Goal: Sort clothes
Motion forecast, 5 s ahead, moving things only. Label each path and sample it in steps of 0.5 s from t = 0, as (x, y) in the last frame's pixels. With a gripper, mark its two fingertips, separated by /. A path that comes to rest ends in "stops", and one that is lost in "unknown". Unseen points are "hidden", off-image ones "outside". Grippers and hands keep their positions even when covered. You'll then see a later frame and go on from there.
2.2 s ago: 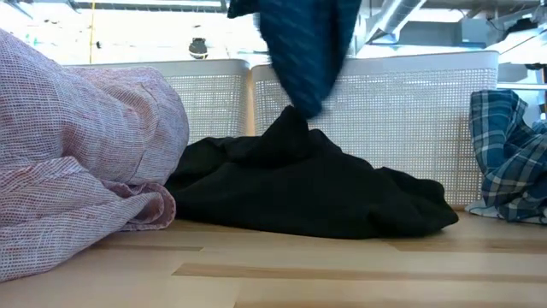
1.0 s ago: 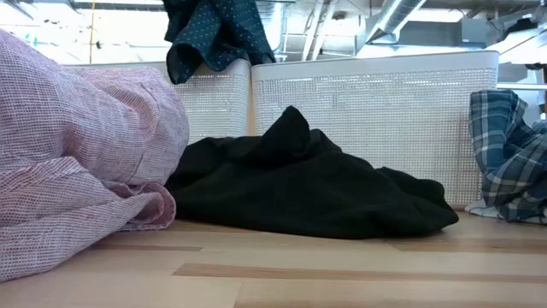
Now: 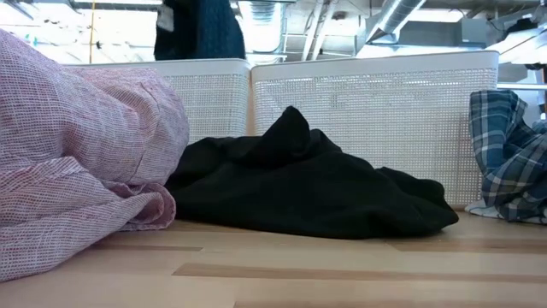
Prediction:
dark blue dotted shirt: (198, 56) (197, 94) hidden hidden hidden hidden hidden hidden hidden hidden hidden
blue plaid shirt: (516, 159) (516, 159) (516, 159) (516, 159) (516, 159) (516, 159) (516, 159) (516, 159) (516, 159) (519, 160) (504, 154)
left gripper: outside (198, 68)/(203, 67) (195, 107)/(214, 101) (208, 59)/(214, 48) outside outside outside outside (149, 18)/(154, 13) (154, 25)/(159, 20) (170, 24)/(175, 20)

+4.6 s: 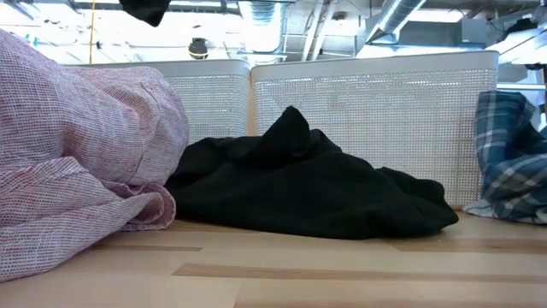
blue plaid shirt: (520, 160) (500, 152) (472, 124) (443, 97) (439, 86) (447, 87) (437, 89) (312, 47) (248, 21) (207, 27) (168, 38)
left gripper: (155, 27)/(160, 22) (174, 24)/(179, 20) outside outside outside outside outside outside outside outside outside

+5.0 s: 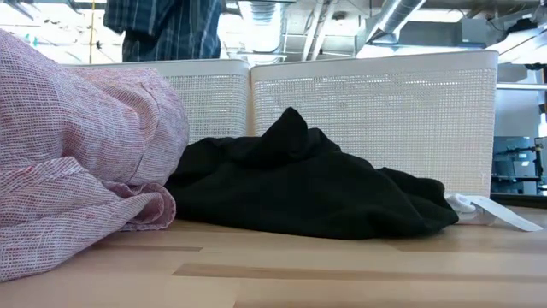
blue plaid shirt: (168, 38) hidden hidden hidden hidden (186, 90) hidden hidden hidden hidden hidden
left gripper: outside outside (192, 118)/(209, 113) (203, 115)/(215, 110) (209, 96)/(216, 91) (200, 65)/(207, 60) outside outside outside outside outside

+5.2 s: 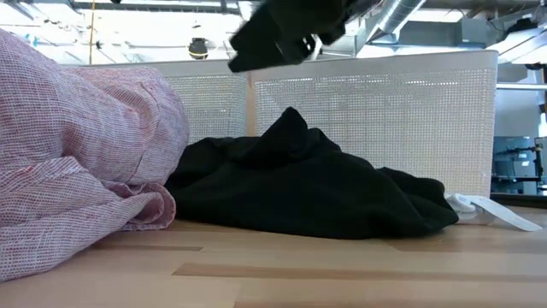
pink woven shirt: (79, 156) (79, 156) (79, 156) (72, 175) (69, 191) (101, 167) (154, 124) (209, 81) (239, 44) (271, 50) (297, 50)
right gripper: (230, 43)/(229, 68) (179, 0)/(181, 9) (54, 5)/(79, 45) (44, 122)/(66, 133) (68, 179)/(75, 173) outside outside outside outside outside outside

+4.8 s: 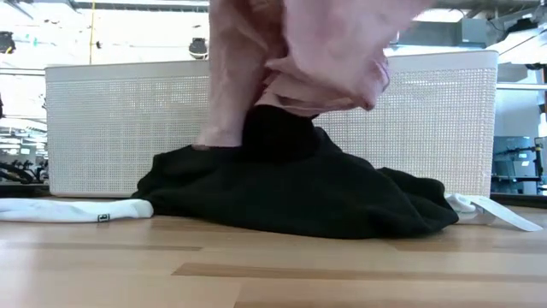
pink woven shirt: (301, 51) (292, 47) (239, 26) (212, 21) (202, 41) hidden hidden hidden hidden hidden hidden
black garment: (295, 185) (295, 185) (295, 185) (295, 185) (295, 185) (295, 185) (295, 185) (295, 185) (295, 185) (292, 191) (282, 189)
left gripper: outside outside outside outside (188, 24)/(195, 22) (193, 79)/(201, 77) (194, 121)/(216, 117) (195, 62)/(203, 58) outside outside outside
right gripper: outside outside outside outside outside outside outside (309, 4)/(308, 24) (273, 78)/(280, 92) (291, 192)/(289, 175) (285, 203)/(285, 195)

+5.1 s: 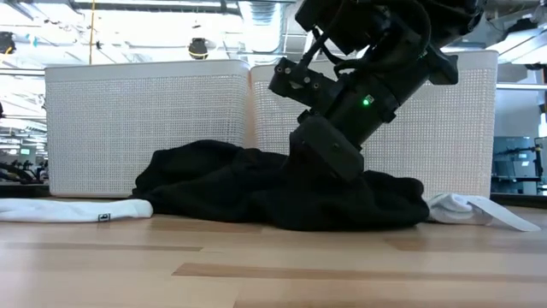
black garment: (279, 188) (257, 128) (236, 75) (217, 30) (210, 46) (205, 78) (201, 103) stops
white sock with black logo: (70, 210) (70, 210) (70, 210) (70, 210) (70, 210) (70, 210) (70, 210) (70, 210) (71, 210) (76, 208) (147, 154)
left gripper: outside outside outside (85, 28)/(115, 17) (83, 30)/(112, 16) (80, 32)/(110, 14) (78, 36)/(109, 14) (56, 92)/(106, 50) (42, 160)/(99, 101) (48, 200)/(71, 174) (153, 125)/(160, 113)
right gripper: (284, 205)/(285, 198) outside outside outside outside outside (197, 110)/(207, 103) (195, 68)/(207, 65) outside outside outside

